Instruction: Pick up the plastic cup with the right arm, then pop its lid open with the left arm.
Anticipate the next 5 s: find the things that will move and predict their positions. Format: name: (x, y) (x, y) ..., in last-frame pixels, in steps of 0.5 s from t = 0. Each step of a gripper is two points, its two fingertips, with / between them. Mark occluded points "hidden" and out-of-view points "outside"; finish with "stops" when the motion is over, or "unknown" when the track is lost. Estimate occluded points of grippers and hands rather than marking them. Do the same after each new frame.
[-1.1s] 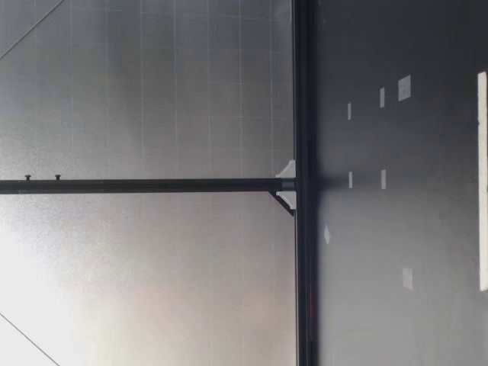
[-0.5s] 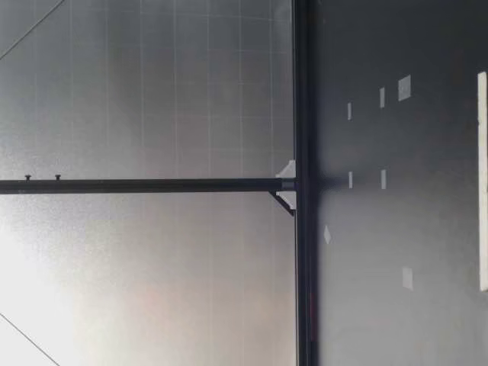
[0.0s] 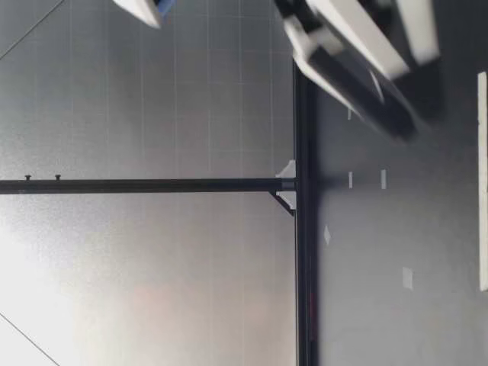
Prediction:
clear plastic cup: hidden hidden hidden hidden hidden hidden hidden hidden (304, 255) (213, 234) (240, 255)
clear plastic lid: hidden hidden hidden hidden hidden hidden hidden hidden (290, 266) (197, 242) (223, 262)
right gripper: (435, 120)/(406, 137) (479, 225)/(474, 235) (486, 267)/(486, 275) (486, 282)/(486, 288) (486, 293)/(486, 297) (486, 306)/(486, 306) (486, 319)/(486, 315) (426, 303)/(422, 296) (349, 281)/(338, 270) (233, 260)/(231, 252) (265, 283)/(262, 272)
left gripper: outside (436, 358)/(469, 364) (464, 355)/(484, 364) (477, 354)/(486, 364) (485, 354)/(486, 364) (486, 356)/(486, 364) (486, 358)/(486, 364) (406, 358)/(416, 361) (304, 358)/(327, 355) (226, 308)/(328, 307) (155, 295)/(267, 288)

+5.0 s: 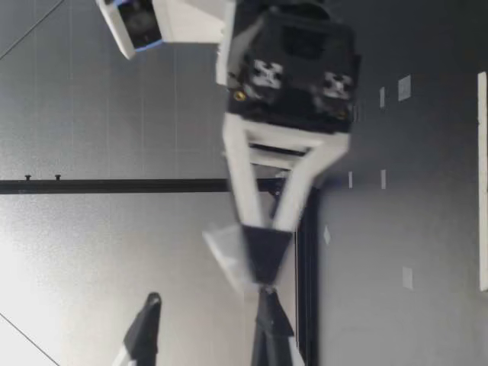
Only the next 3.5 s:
clear plastic cup: (240, 255) (379, 239) (264, 224) (172, 212) (176, 210) (184, 211) (186, 212) (188, 212)
clear plastic lid: (223, 262) (303, 142) (394, 318) (412, 353) stops
right gripper: (265, 283)/(262, 272) (424, 271)/(404, 267) (299, 263)/(296, 255) (203, 254)/(214, 256) (204, 251)/(214, 255) (212, 253)/(221, 255) (214, 253)/(223, 255) (216, 253)/(225, 255)
left gripper: (155, 295)/(267, 288) (125, 304)/(238, 287) (161, 337)/(217, 303) (232, 333)/(223, 296) (232, 319)/(222, 284) (235, 319)/(224, 284) stops

